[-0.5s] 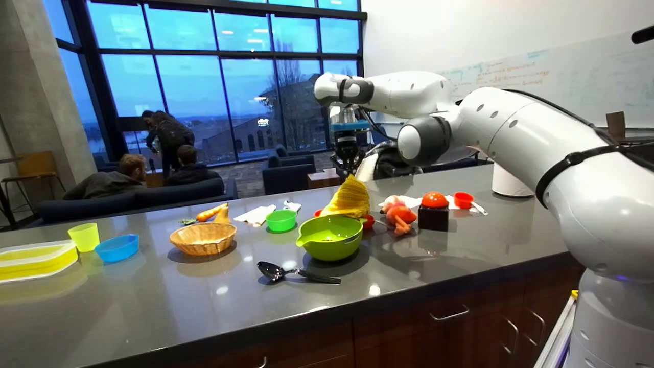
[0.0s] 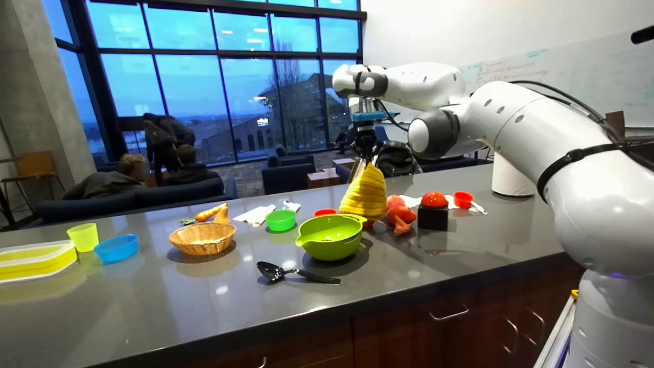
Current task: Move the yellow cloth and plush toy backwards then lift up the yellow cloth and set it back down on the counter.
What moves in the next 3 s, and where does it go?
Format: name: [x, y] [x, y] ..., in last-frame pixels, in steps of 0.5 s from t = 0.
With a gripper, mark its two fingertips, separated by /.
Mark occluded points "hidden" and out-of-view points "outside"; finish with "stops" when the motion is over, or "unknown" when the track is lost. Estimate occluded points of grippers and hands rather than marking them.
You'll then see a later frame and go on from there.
yellow striped cloth: [364, 194] [367, 199] [370, 203] stops
gripper: [370, 168]/[369, 168] [376, 170]/[375, 171] [371, 179]/[370, 180] [378, 191]/[377, 191] [386, 189]/[376, 192] [379, 174]/[358, 178] [363, 158]/[339, 157]

